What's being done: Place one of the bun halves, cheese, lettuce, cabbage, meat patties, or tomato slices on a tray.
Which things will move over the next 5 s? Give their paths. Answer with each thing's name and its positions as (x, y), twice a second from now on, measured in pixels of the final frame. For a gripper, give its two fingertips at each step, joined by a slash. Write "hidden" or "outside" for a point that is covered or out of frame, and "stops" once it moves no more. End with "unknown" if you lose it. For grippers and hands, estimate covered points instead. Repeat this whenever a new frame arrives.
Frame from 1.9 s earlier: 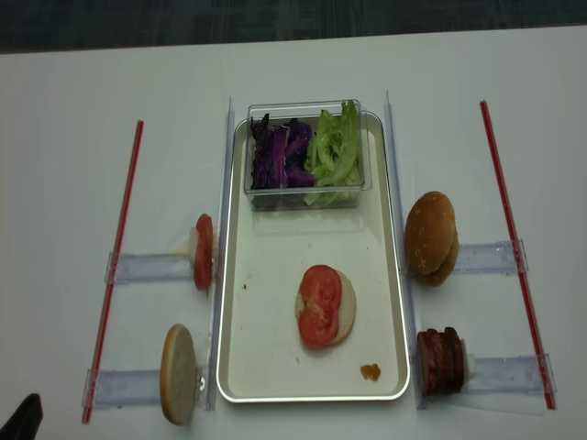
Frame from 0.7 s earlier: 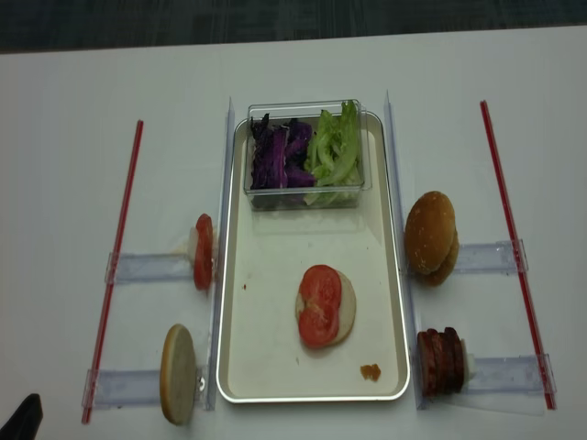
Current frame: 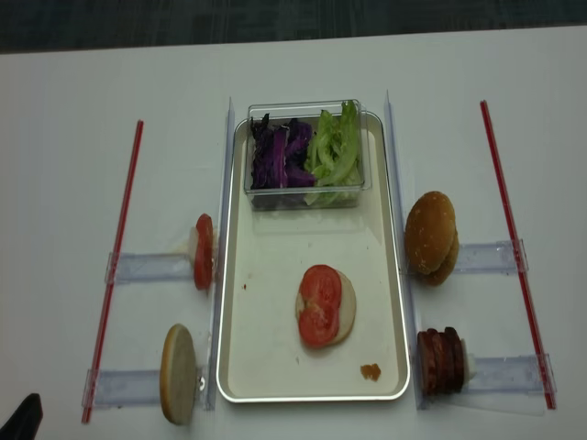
right gripper: outside outside outside outside outside outside (554, 352)/(585, 354) (543, 347)/(585, 349) (529, 342)/(576, 344) (517, 338)/(565, 341) (495, 341)/(541, 344)

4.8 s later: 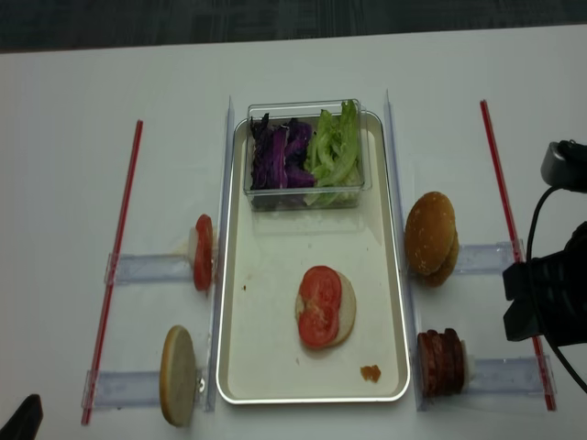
right gripper: (510, 338)/(558, 341) (463, 348)/(505, 351) (427, 367)/(465, 368) (417, 361)/(455, 364) (407, 356)/(445, 359) (406, 357)/(440, 359) (409, 360)/(438, 361) (411, 363)/(437, 363) (415, 364)/(436, 364) stops

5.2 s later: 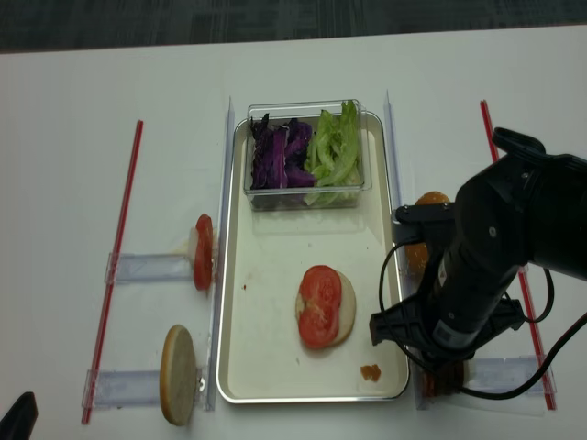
round meat patty slice: (426, 363) (426, 363) (426, 363) (425, 360) (425, 357) (421, 348) (411, 332) (403, 320) (396, 311) (389, 297) (373, 299)
right gripper: (419, 365)/(433, 365) (420, 365)/(433, 365) (420, 365)/(433, 365) (420, 360)/(433, 361) (419, 355)/(432, 356) (416, 345)/(429, 347) (408, 331)/(420, 335) (400, 321)/(412, 325) (395, 312)/(406, 317) (388, 295)/(398, 303) (373, 295)/(382, 305)

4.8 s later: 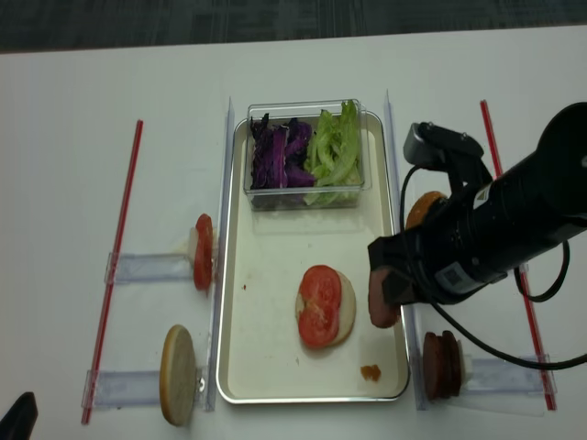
round meat patty slice: (383, 297) (362, 301) (343, 304) (326, 305) (314, 302) (303, 300) (305, 297) (310, 294) (316, 291) stops
right gripper: (383, 294)/(393, 303) (362, 296)/(371, 307) (343, 298)/(350, 310) (327, 299)/(335, 311) (316, 296)/(323, 309) (307, 294)/(313, 307) (311, 292)/(316, 304) (319, 288)/(323, 301) (324, 284)/(329, 297) stops

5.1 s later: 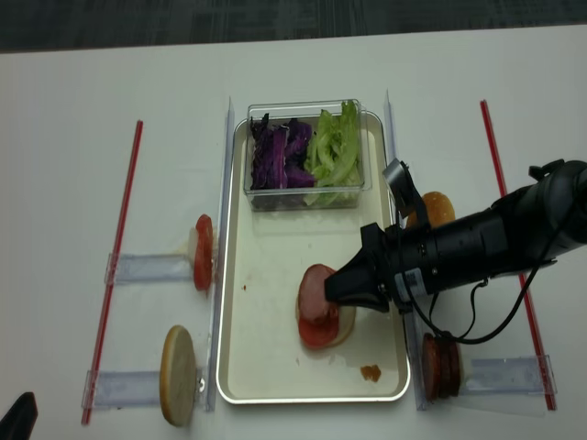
right gripper: (325, 286)/(329, 299) (322, 281)/(335, 301) (320, 277)/(341, 302) (322, 273)/(348, 301) (329, 272)/(357, 296) (338, 271)/(367, 292) (354, 273)/(387, 289) (369, 275)/(406, 287) (390, 265)/(430, 270) (419, 261)/(462, 261) (454, 264)/(498, 256)

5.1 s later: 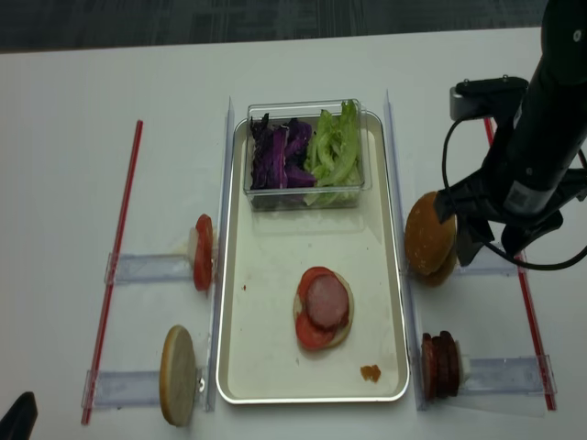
right gripper: (463, 264)/(507, 255) (484, 259)/(531, 249) (519, 246)/(566, 240) (533, 241)/(576, 235) (547, 236)/(585, 231) (573, 284)/(585, 282) outside outside outside outside outside

